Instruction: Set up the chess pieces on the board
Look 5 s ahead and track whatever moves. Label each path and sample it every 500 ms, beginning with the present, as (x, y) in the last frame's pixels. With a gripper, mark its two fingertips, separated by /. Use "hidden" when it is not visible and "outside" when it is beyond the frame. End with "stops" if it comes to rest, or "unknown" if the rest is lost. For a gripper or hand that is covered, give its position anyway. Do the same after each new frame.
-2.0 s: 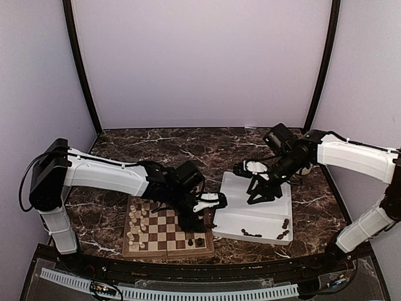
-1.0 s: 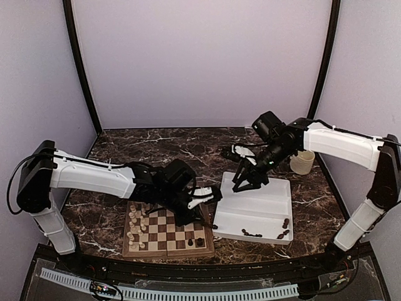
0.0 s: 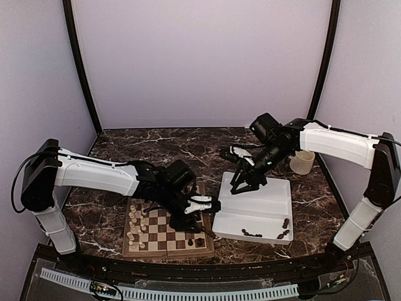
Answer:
tall dark chess piece: (207, 233) (209, 232) (209, 232) (207, 227) (202, 197) (208, 174) (210, 174) (210, 172) (203, 181) (193, 200) (195, 207)
robot's left gripper: (200, 220)/(199, 232) (204, 222)/(203, 234) (208, 226)/(206, 234) (203, 226)/(202, 231) (202, 191)/(203, 195) (207, 171)/(208, 174) (209, 173)/(210, 176) (209, 173)/(210, 175) (174, 150)/(186, 161) (124, 138)/(146, 144) (120, 137)/(142, 143)
robot's right gripper: (233, 192)/(233, 184) (232, 194)/(232, 186) (233, 195)/(233, 188) (233, 171)/(234, 163) (230, 166)/(230, 157) (216, 178)/(214, 168) (213, 172)/(212, 165) (212, 168)/(212, 167) (207, 169)/(207, 166) (192, 200)/(192, 197) (194, 208)/(194, 205)

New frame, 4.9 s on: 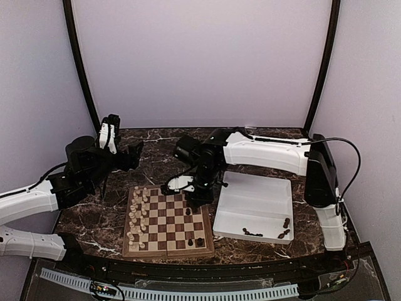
robot's left gripper: (120, 137)/(142, 143) (120, 138)/(142, 143) (120, 138)/(143, 144) (121, 139)/(143, 145) (121, 139)/(143, 145) (122, 140)/(144, 146) (136, 142)/(153, 150) (174, 198)/(179, 209) (135, 264)/(140, 276) (130, 271)/(133, 282) (129, 273)/(132, 282)
robot's right gripper: (193, 208)/(193, 204) (196, 210)/(196, 207) (196, 209)/(196, 206) (197, 211)/(196, 205) (196, 209)/(196, 205) (195, 210)/(195, 204) (203, 204)/(202, 193) (232, 189)/(234, 179) (231, 189)/(233, 179) stops

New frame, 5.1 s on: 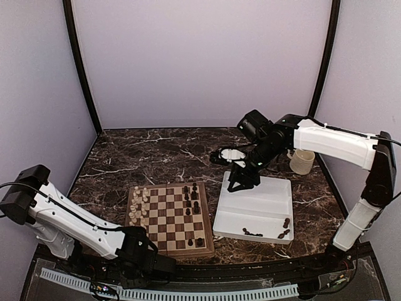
dark chess bishop: hidden hidden hidden (171, 223) (176, 184) (186, 169) (195, 170) (197, 166) (197, 167) (200, 177) (199, 211)
robot's left gripper: (129, 272)/(131, 281) (134, 266)/(136, 276) (133, 268)/(135, 277) (154, 257)/(155, 262) (169, 179)/(172, 183) (185, 171)/(188, 174) (194, 171)/(196, 174) (194, 168)/(197, 172) (193, 168)/(196, 172) (173, 162)/(184, 174) (145, 149)/(162, 160)
robot's right gripper: (230, 190)/(231, 181) (230, 190)/(231, 181) (229, 191)/(230, 181) (230, 189)/(231, 179) (231, 154)/(241, 136) (214, 159)/(214, 146) (201, 161)/(201, 153) (198, 161)/(198, 157) (196, 162)/(196, 160) (202, 173)/(202, 171) (198, 216)/(197, 214)

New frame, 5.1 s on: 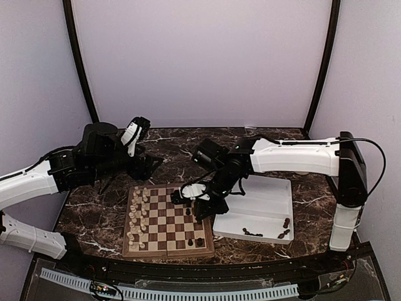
dark chess bishop: (199, 219) (197, 219) (197, 220) (197, 222) (197, 222) (197, 224) (197, 225) (197, 225) (197, 225) (197, 225) (193, 225)
robot's left gripper: (144, 149)/(162, 159) (144, 150)/(162, 160) (144, 150)/(162, 161) (144, 151)/(162, 161) (145, 151)/(162, 162) (145, 152)/(163, 162) (146, 153)/(163, 163) (147, 153)/(165, 164) (149, 155)/(166, 165) (173, 151)/(186, 162) (185, 147)/(198, 158)
robot's right gripper: (198, 218)/(197, 216) (195, 219)/(195, 216) (195, 220)/(194, 218) (195, 222)/(194, 219) (195, 223)/(194, 219) (196, 225)/(194, 219) (196, 225)/(195, 221) (197, 225)/(196, 221) (200, 224)/(198, 216) (250, 210)/(249, 202) (251, 238)/(243, 216)

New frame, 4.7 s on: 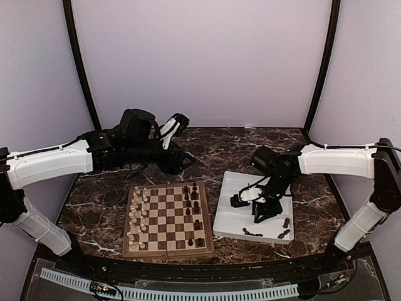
dark chess bishop: (197, 225) (190, 226) stops
dark chess pawn: (246, 231) (237, 230) (236, 219) (236, 218) (236, 218) (236, 218) (236, 218) (236, 218) (229, 204) (235, 197) (237, 191)
slender dark chess piece: (254, 235) (245, 235) (242, 224) (242, 223) (242, 223) (241, 223) (241, 223) (241, 223) (234, 204) (239, 195) (243, 191)
robot's left gripper: (182, 151)/(195, 161) (184, 147)/(197, 158) (181, 149)/(195, 160) (170, 141)/(192, 154) (175, 146)/(190, 156) (175, 148)/(190, 159) (175, 149)/(190, 160) (175, 149)/(190, 160) (189, 160)/(199, 172) (219, 179)/(224, 194) (236, 183)/(238, 189)
robot's right gripper: (256, 222)/(254, 214) (245, 239)/(236, 215) (242, 224)/(239, 201) (237, 154)/(245, 137) (245, 213)/(245, 207) (244, 222)/(244, 216) (245, 224)/(245, 216) (245, 226)/(245, 222) (243, 207)/(243, 205) (247, 199)/(247, 197) (250, 194)/(249, 192)

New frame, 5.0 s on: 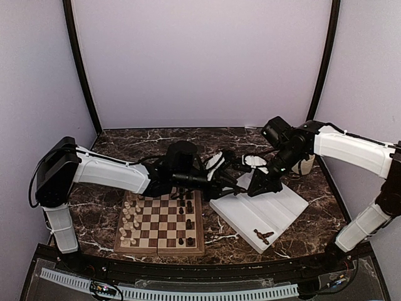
dark chess pawn: (237, 191) (236, 189) (234, 187) (214, 192) (188, 213) (179, 218) stops
slender dark chess piece: (243, 191) (246, 195) (249, 199) (247, 206) (246, 206) (246, 207) (246, 208) (246, 208) (246, 208) (245, 204) (242, 191)
robot's left gripper: (236, 183)/(238, 189) (238, 187)/(238, 190) (231, 183)/(232, 185) (214, 188)/(216, 189) (180, 204)/(182, 206) (177, 215)/(179, 218) (181, 213)/(183, 216) (181, 214)/(183, 216) (180, 213)/(184, 218) (174, 199)/(183, 210) (220, 171)/(229, 176)
robot's right gripper: (250, 194)/(249, 192) (251, 195)/(251, 192) (256, 202)/(256, 200) (255, 209)/(255, 207) (254, 210)/(254, 208) (254, 210)/(254, 208) (253, 211)/(254, 209) (253, 211)/(254, 209) (253, 211)/(253, 209) (253, 212)/(253, 209) (250, 196)/(249, 194)

